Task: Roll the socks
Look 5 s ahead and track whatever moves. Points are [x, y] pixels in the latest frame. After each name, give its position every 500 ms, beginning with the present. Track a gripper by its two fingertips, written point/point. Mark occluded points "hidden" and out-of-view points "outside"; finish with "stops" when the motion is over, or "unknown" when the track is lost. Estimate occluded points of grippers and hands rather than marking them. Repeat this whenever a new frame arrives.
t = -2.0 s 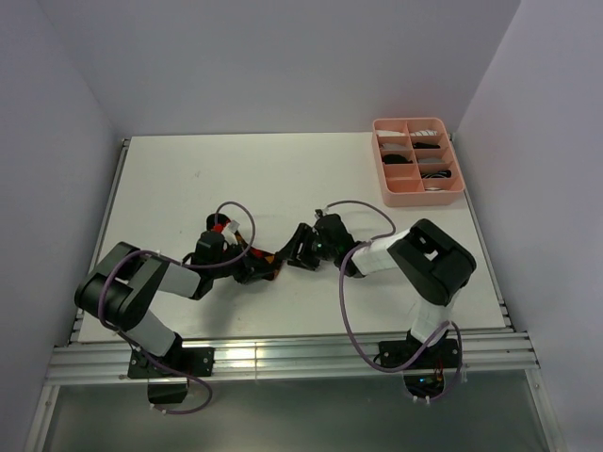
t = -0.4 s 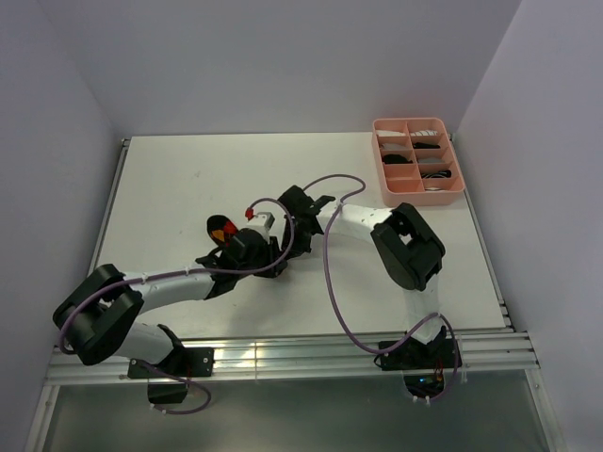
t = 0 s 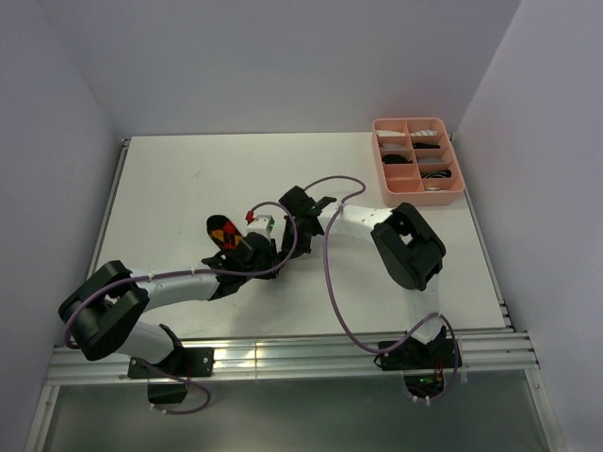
black, red and orange argyle socks: [245, 250] [245, 250] [245, 250] [249, 248] [253, 247] [256, 247] [257, 246] [256, 246] [251, 248] stops
robot's left gripper: [274, 264]/[280, 264] [272, 267]/[277, 267] [265, 264]/[275, 266] [268, 270]/[278, 274] [278, 274]/[278, 274] [294, 265]/[294, 265] [293, 271]/[293, 271] [281, 271]/[281, 271] [276, 273]/[276, 273] stops
robot's right gripper: [284, 259]/[284, 259] [282, 260]/[282, 260] [281, 261]/[281, 261] [279, 262]/[279, 262] [279, 260]/[279, 260] [305, 256]/[305, 256] [301, 249]/[308, 255] [295, 252]/[304, 257] [283, 258]/[292, 263] [276, 261]/[281, 264] [280, 260]/[280, 260]

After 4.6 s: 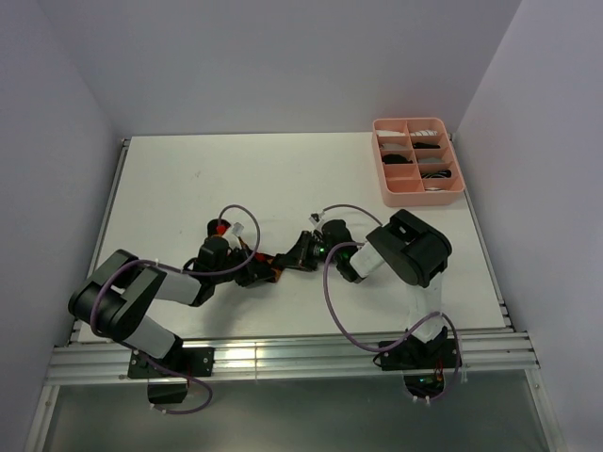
black, red and orange argyle socks: [244, 252] [250, 251] [256, 249] [260, 249] [261, 249] [261, 249] [259, 250] stops
robot's left gripper: [274, 273]/[274, 273] [269, 265]/[274, 264] [270, 260]/[288, 265] [289, 258]/[304, 267] [293, 264]/[299, 268] [293, 268]/[293, 268] [276, 271]/[276, 271] [274, 271]/[274, 271] [275, 271]/[275, 271] [274, 270]/[274, 270] [259, 261]/[275, 259]
robot's right gripper: [278, 263]/[279, 264] [283, 256]/[283, 256] [295, 255]/[295, 255] [298, 258]/[298, 258] [298, 259]/[298, 259] [296, 261]/[296, 261] [287, 240]/[301, 246] [284, 255]/[298, 262] [275, 262]/[286, 268] [279, 265]/[279, 265] [284, 254]/[284, 254]

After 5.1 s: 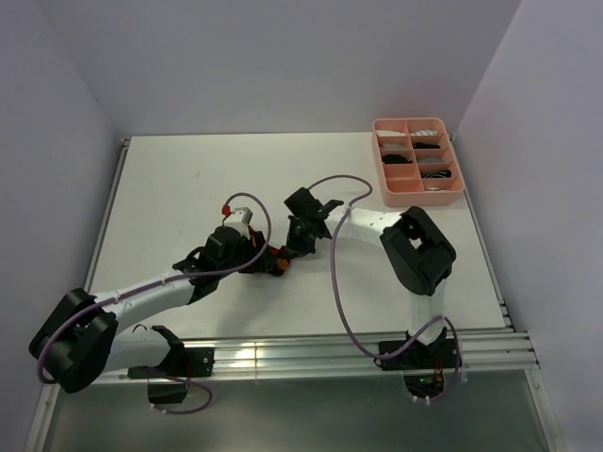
black, red and orange argyle socks: [257, 251] [259, 252] [261, 252] [258, 253] [256, 253] [253, 255] [251, 257] [249, 260] [251, 262] [257, 261] [262, 263]
robot's left gripper: [259, 257]/[276, 257] [278, 259]/[296, 266] [285, 265]/[297, 271] [289, 268]/[289, 268] [278, 267]/[278, 267] [272, 268]/[272, 268] [268, 268]/[268, 268] [267, 269]/[267, 269] [266, 268]/[268, 267] [261, 255]/[277, 254] [279, 265]/[296, 272]
robot's right gripper: [288, 257]/[288, 257] [293, 260]/[293, 260] [292, 261]/[292, 261] [292, 261]/[292, 261] [288, 241]/[306, 250] [289, 244]/[306, 253] [276, 254]/[292, 261] [266, 257]/[277, 262] [271, 260]/[271, 260] [285, 256]/[285, 256] [292, 259]/[292, 259]

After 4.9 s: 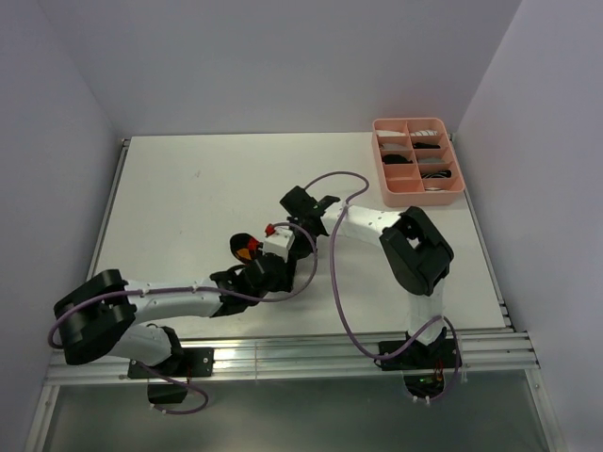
robot's left gripper: [278, 264]/[295, 270] [281, 265]/[296, 271] [285, 270]/[294, 274] [283, 271]/[284, 271] [271, 266]/[271, 266] [272, 263]/[272, 263] [270, 262]/[270, 261] [266, 262]/[269, 260] [259, 249]/[276, 249] [281, 262]/[299, 271] [287, 261]/[303, 271]
robot's right gripper: [292, 259]/[292, 259] [292, 260]/[292, 260] [291, 261]/[291, 261] [287, 258]/[292, 260] [285, 243]/[300, 251] [281, 254]/[295, 263] [273, 253]/[281, 260] [275, 256]/[275, 256] [285, 253]/[285, 253] [292, 257]/[292, 257] [293, 258]/[293, 258]

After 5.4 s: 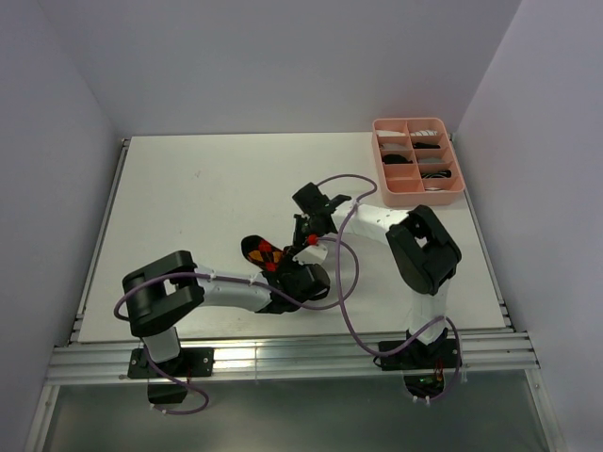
black, red and orange argyle socks: [274, 262] [275, 261] [278, 258] [278, 255] [276, 254] [275, 254] [277, 255] [281, 257] stops
robot's left gripper: [285, 264]/[295, 269] [291, 268]/[291, 268] [291, 262]/[291, 262] [286, 259]/[286, 259] [283, 258]/[283, 258] [281, 258]/[283, 257] [265, 257]/[279, 255] [280, 255]/[298, 261] [286, 261]/[302, 268] [287, 266]/[289, 267] [287, 267]/[288, 267]
robot's right gripper: [293, 258]/[293, 258] [293, 258]/[298, 260] [308, 228]/[323, 239] [300, 252]/[314, 262] [290, 249]/[300, 259] [291, 253]/[291, 253] [293, 251]/[293, 251] [298, 253]/[298, 253] [298, 254]/[298, 254] [296, 254]/[296, 254] [295, 243]/[306, 248]

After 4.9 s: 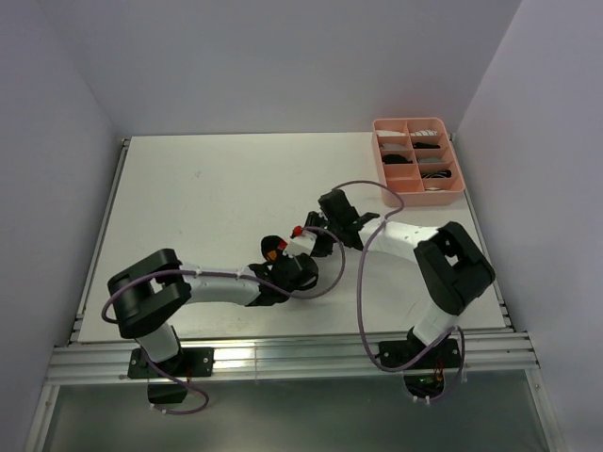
black, red and orange argyle socks: [285, 256] [284, 252] [288, 249] [290, 247] stops
robot's left gripper: [287, 267]/[289, 267] [287, 262]/[289, 263] [292, 260]/[293, 259] [294, 258]/[295, 258] [273, 255]/[288, 255] [285, 254]/[307, 265] [289, 255]/[308, 268] [288, 257]/[294, 260] [284, 255]/[292, 259] [278, 248]/[293, 258] [277, 254]/[292, 264]
robot's right gripper: [294, 249]/[302, 253] [303, 235]/[318, 245] [298, 247]/[311, 258] [299, 248]/[299, 248] [299, 246]/[300, 247] [302, 249]/[303, 249] [300, 250]/[301, 251] [296, 249]/[298, 249] [294, 246]/[295, 247] [292, 249]/[294, 250] [293, 252]/[295, 253]

